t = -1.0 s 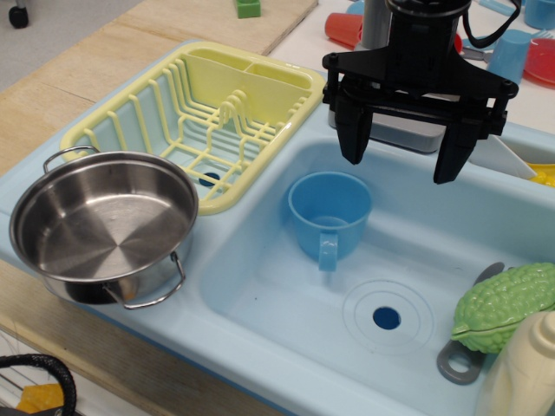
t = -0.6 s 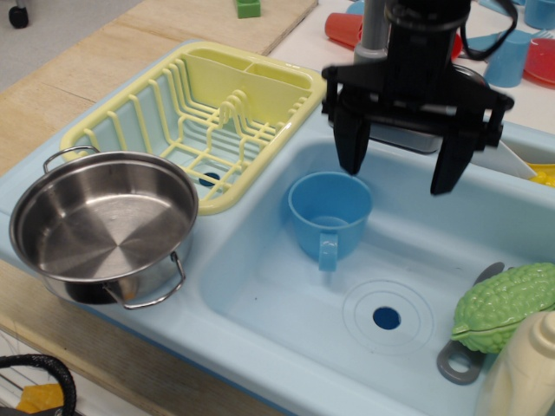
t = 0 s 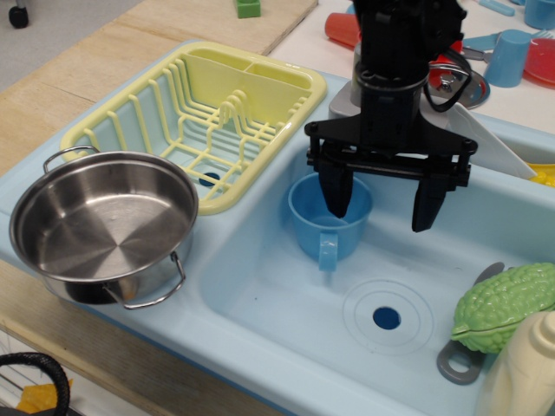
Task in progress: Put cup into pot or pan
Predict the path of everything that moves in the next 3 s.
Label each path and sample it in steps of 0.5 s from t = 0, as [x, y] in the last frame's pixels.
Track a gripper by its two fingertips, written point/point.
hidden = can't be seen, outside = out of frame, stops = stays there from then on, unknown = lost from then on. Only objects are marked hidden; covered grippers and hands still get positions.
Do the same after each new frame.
blue plastic cup: [330, 218] [335, 218] [342, 211] [318, 159] [207, 94] [113, 133] [87, 153]
black robot gripper: [339, 216]/[421, 231] [352, 231]/[394, 243] [364, 229]/[383, 238] [345, 178]/[368, 189] [243, 108]/[268, 120] [150, 146]/[178, 156] [122, 164]/[152, 173]

